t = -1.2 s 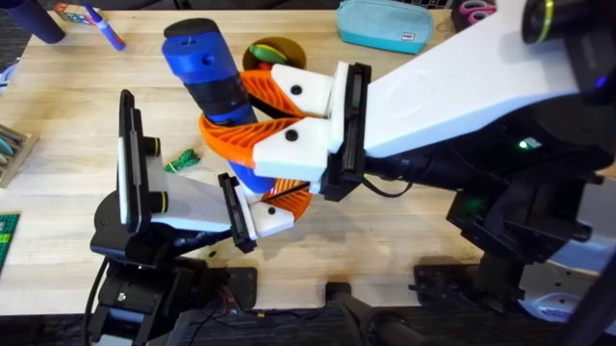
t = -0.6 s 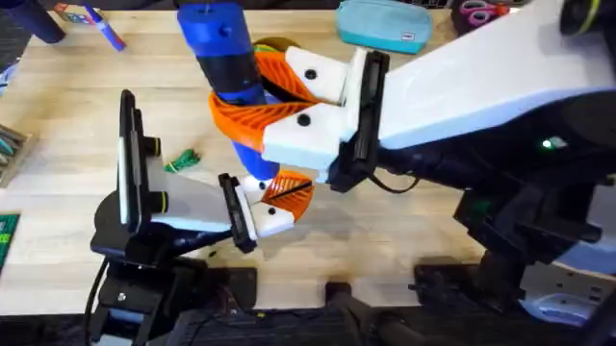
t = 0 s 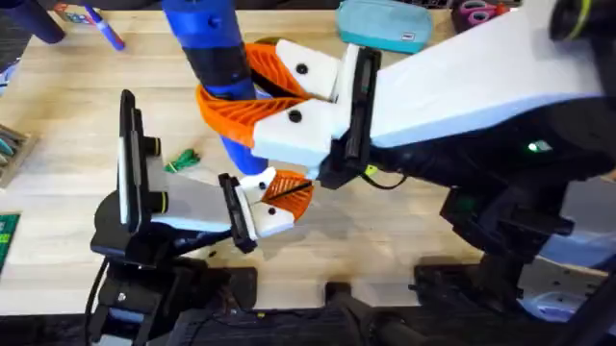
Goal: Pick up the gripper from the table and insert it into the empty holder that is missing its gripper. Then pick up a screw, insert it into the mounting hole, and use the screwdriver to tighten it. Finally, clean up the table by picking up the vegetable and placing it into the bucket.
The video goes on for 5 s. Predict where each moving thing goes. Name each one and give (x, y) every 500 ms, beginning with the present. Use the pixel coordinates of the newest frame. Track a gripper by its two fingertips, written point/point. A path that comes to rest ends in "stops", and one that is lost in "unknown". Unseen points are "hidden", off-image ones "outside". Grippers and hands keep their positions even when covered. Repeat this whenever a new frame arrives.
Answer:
blue electric screwdriver: (220, 71) (248, 85) (244, 96) (245, 87) (244, 93) (244, 95) (244, 98) (245, 95) (255, 69) (281, 51) (291, 50)
robot's right gripper: (218, 72)/(219, 71) (249, 91)/(249, 90) (239, 92)/(239, 90) (239, 87)/(240, 86) (239, 91)/(239, 90) (239, 93)/(239, 91) (239, 96)/(239, 95) (238, 97)/(239, 95) (249, 67)/(250, 66) (267, 46)/(267, 45) (286, 35)/(287, 34)

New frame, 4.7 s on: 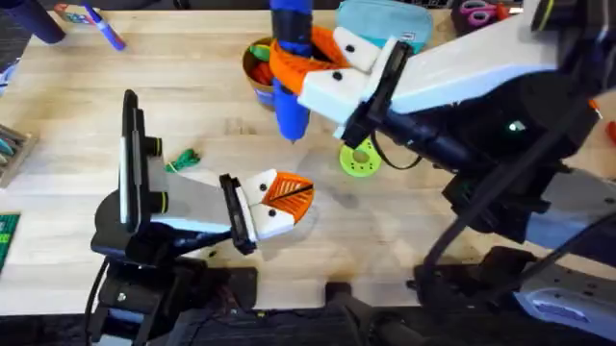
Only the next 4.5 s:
blue electric screwdriver: (292, 43) (291, 55) (263, 77) (256, 81) (251, 84) (249, 86) (248, 86) (244, 90) (240, 96) (250, 67)
robot's right gripper: (289, 37)/(290, 36) (286, 40)/(286, 39) (256, 72)/(256, 71) (249, 74)/(250, 73) (245, 77)/(245, 76) (244, 80)/(245, 78) (242, 80)/(242, 78) (239, 86)/(239, 85) (234, 93)/(235, 91) (240, 65)/(240, 64)

